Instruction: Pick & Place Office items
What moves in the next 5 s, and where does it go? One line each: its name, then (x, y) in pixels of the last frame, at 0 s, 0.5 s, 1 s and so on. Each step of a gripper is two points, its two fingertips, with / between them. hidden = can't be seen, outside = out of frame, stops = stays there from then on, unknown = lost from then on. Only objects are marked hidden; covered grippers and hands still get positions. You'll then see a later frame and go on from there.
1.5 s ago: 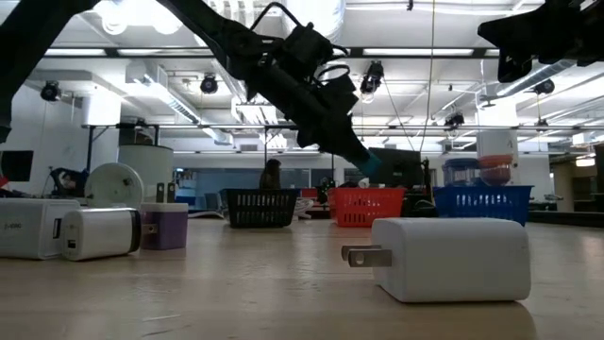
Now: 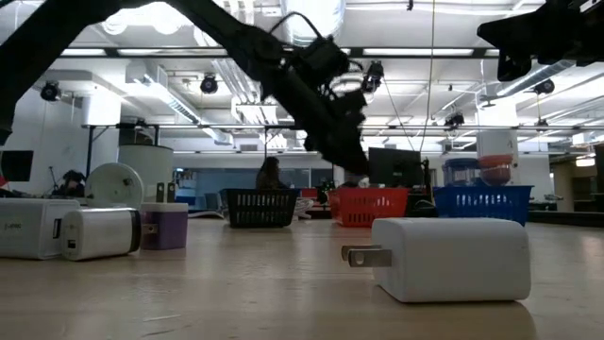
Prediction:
robot's left gripper: (353, 149)/(361, 148) (299, 20)/(299, 15) outside outside (179, 13)/(179, 13) (171, 39)/(171, 39) (163, 47)/(163, 47) (163, 71)/(163, 71) (163, 72)/(163, 72) (163, 80)/(163, 80) (163, 71)/(163, 71)
robot's right gripper: (478, 31)/(478, 31) (479, 26)/(479, 26) (480, 18)/(480, 19) (480, 18)/(480, 19) (480, 19)/(479, 19) (480, 19)/(479, 19) (478, 32)/(478, 32) (476, 46)/(476, 46) (472, 56)/(472, 56) (453, 31)/(453, 31) (415, 14)/(414, 14)

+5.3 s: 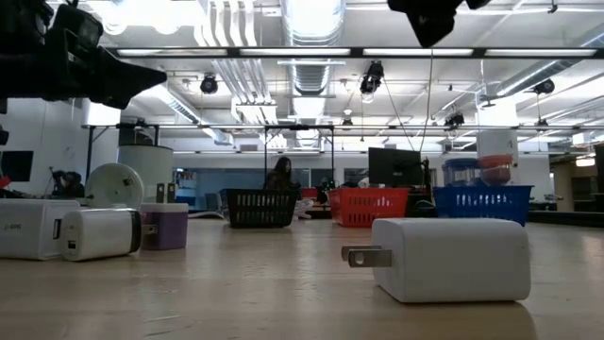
white wall charger: (447, 260) (447, 260) (447, 260) (447, 260) (447, 260) (446, 259) (442, 258) (437, 257) (396, 181) hidden hidden
robot's left gripper: (163, 78)/(163, 78) (163, 78)/(163, 78) (163, 79)/(163, 79) (163, 79)/(163, 79) (164, 80)/(163, 80) (164, 82)/(164, 82) (165, 82)/(164, 82) (164, 82)/(164, 82) (165, 82)/(164, 82) (165, 83)/(164, 83) (164, 91)/(164, 90)
robot's right gripper: outside/(390, 4) (379, 20)/(365, 47) (402, 81)/(374, 105) (419, 129)/(386, 150) (433, 133)/(379, 162) (471, 199)/(404, 206) (489, 291)/(417, 270) (459, 268)/(414, 258) (389, 140)/(359, 155) outside outside

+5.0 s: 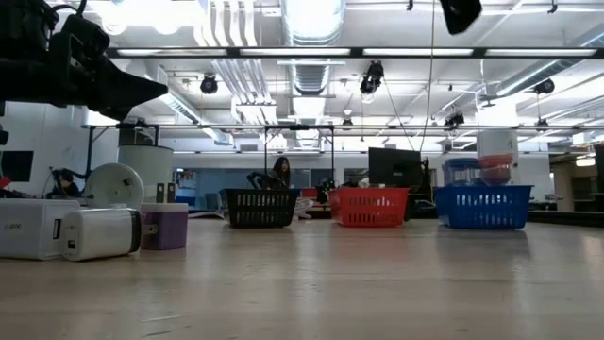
white wall charger: hidden (460, 0) (467, 11) (479, 25) (483, 42) (481, 44) (459, 33) (403, 32) (348, 59) (301, 114) (268, 163)
robot's right gripper: outside outside/(442, 6) (462, 7)/(452, 21) (475, 25)/(466, 37) (481, 43)/(471, 53) (480, 50)/(471, 60) (456, 42)/(450, 52) (399, 40)/(400, 48) (346, 62)/(348, 69) (302, 117)/(304, 119) (269, 166)/(272, 166)

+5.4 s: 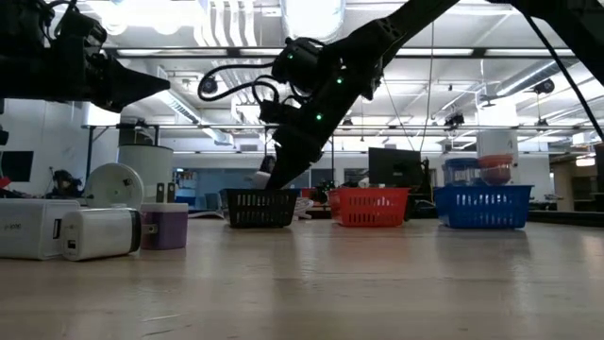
robot's right gripper: (268, 187)/(271, 185) (267, 198)/(270, 195) (266, 198)/(271, 194) (263, 184)/(267, 182) (269, 55)/(269, 64) outside outside outside (486, 20)/(486, 20) (473, 51)/(473, 51) (469, 70)/(469, 70)

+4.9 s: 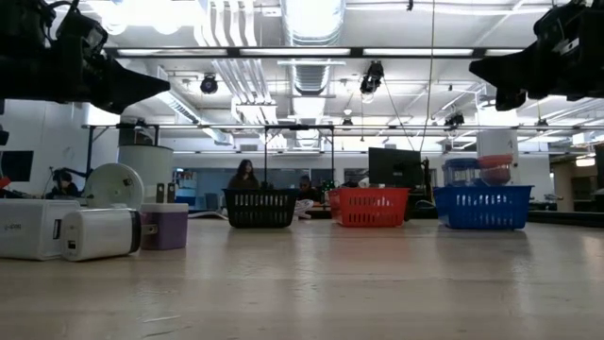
robot's right gripper: (470, 67)/(469, 67) (468, 74)/(468, 74) (468, 75)/(468, 75) (456, 58)/(456, 58) (407, 60)/(407, 60) (384, 93)/(384, 93) (387, 145)/(387, 145) (391, 166)/(396, 166) (395, 189)/(406, 188) (397, 210)/(406, 207) (398, 217)/(402, 213)

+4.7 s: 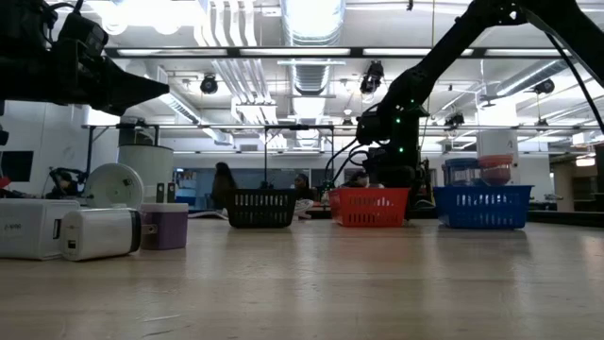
hourglass with black caps: hidden hidden hidden (370, 129) (360, 72) (362, 70) (365, 67) (364, 69) (361, 67) (347, 60) (328, 51)
robot's left gripper: (165, 90)/(165, 90) (165, 90)/(165, 90) (165, 90)/(165, 90) (165, 90)/(165, 90) (165, 90)/(165, 89) (160, 77)/(160, 77) (151, 72)/(151, 72) (157, 57)/(157, 56) (187, 38)/(183, 30) (237, 25)/(233, 18) (271, 18)/(268, 17)
robot's right gripper: (398, 214)/(405, 210) (399, 216)/(402, 213) (397, 209)/(400, 207) (383, 145)/(387, 145) (359, 51)/(360, 57) (357, 50)/(352, 58) (366, 96)/(365, 99) (365, 95)/(364, 98) (376, 84)/(376, 85) (368, 85)/(365, 80) (348, 72)/(345, 68)

